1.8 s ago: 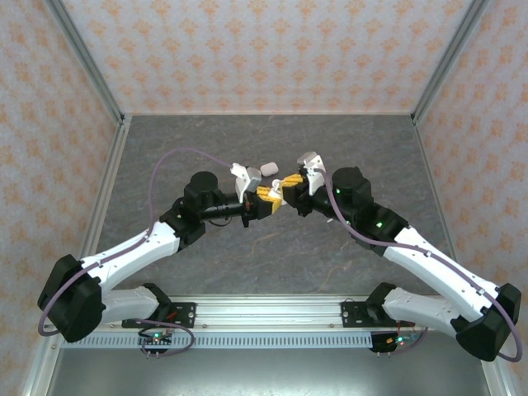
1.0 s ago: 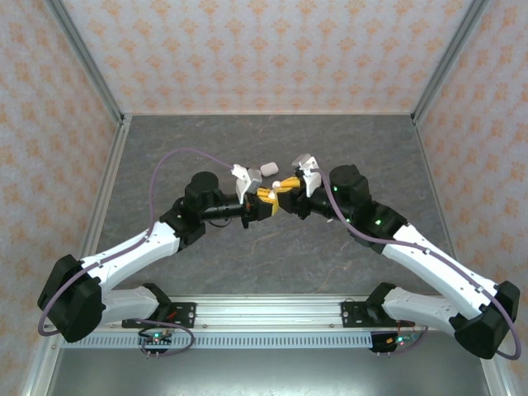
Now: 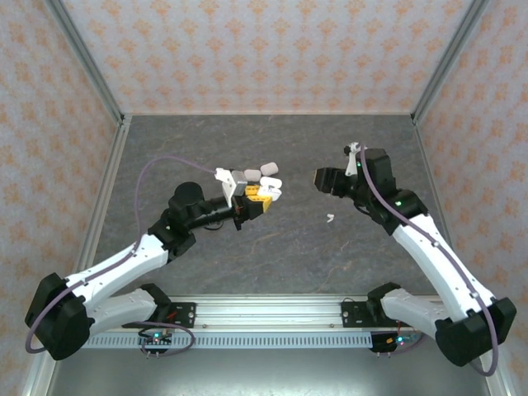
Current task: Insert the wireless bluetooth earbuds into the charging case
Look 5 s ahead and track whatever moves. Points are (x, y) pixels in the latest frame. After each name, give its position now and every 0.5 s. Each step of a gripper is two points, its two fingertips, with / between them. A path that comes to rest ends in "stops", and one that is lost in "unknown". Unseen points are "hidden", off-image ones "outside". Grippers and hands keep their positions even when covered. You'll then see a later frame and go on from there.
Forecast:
white earbud: (266, 189) (264, 187) (263, 188) (263, 188) (263, 188) (264, 189) (268, 188) (273, 186) stops
white earbud: (330, 218) (330, 218) (330, 218) (330, 218) (329, 218) hidden hidden hidden hidden (285, 184) (283, 185)
robot's left gripper: (269, 193)/(271, 197) (267, 191)/(269, 195) (266, 192)/(269, 196) (266, 193)/(268, 197) (266, 194)/(268, 198) (266, 193)/(268, 197) (271, 193)/(274, 196) (277, 190)/(280, 193) stops
robot's right gripper: (319, 174)/(339, 176) (325, 206)/(340, 208) (326, 213)/(338, 214) (326, 216)/(335, 216) (327, 216)/(333, 216) (326, 209)/(331, 209) (318, 190)/(323, 189) (301, 182)/(306, 179) (292, 177)/(298, 174) (290, 180)/(295, 177) (287, 182)/(292, 179)

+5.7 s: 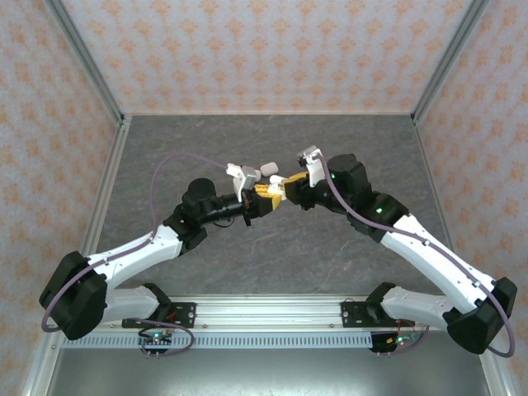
robot's left gripper: (278, 192)/(280, 195) (278, 191)/(280, 195) (278, 191)/(280, 194) (278, 190)/(280, 194) (276, 190)/(278, 193) (276, 190)/(278, 193) (276, 189)/(278, 193) (275, 189)/(277, 192) (273, 189)/(276, 192) (283, 186)/(286, 187) (282, 190)/(285, 191)
robot's right gripper: (284, 184)/(290, 180) (284, 183)/(290, 180) (282, 183)/(290, 179) (283, 178)/(295, 172) (283, 179)/(305, 166) (269, 191)/(286, 180) (271, 190)/(286, 176) (276, 187)/(295, 173) (310, 170)/(341, 165) (320, 183)/(352, 183) (321, 189)/(352, 189)

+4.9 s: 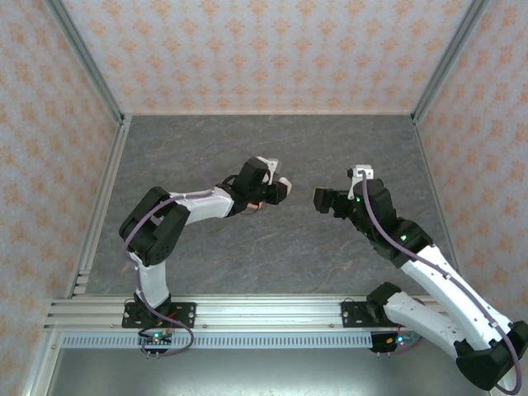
white charging case: (283, 186) (282, 191) (281, 194) (283, 197) stops
robot's left gripper: (282, 189)/(286, 190) (280, 195)/(284, 196) (280, 198)/(283, 198) (277, 198)/(285, 198) (275, 194)/(285, 195) (255, 171)/(270, 173) (190, 165)/(220, 162) (171, 171)/(204, 170) (163, 181)/(196, 181) (161, 192)/(191, 191) (165, 190)/(194, 191)
robot's right gripper: (321, 189)/(352, 190) (319, 190)/(350, 190) (318, 191)/(349, 190) (319, 191)/(350, 190) (320, 191)/(351, 191) (333, 189)/(366, 191) (374, 191)/(405, 205) (374, 195)/(402, 208) (359, 189)/(387, 196) (360, 179)/(387, 186) (359, 179)/(387, 186)

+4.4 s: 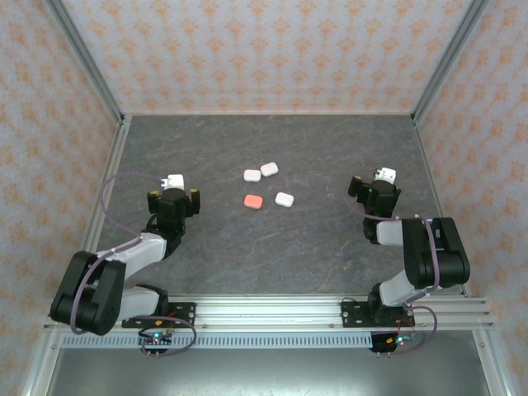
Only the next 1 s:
robot's left gripper: (159, 192)/(189, 191) (165, 191)/(194, 192) (157, 181)/(186, 179)

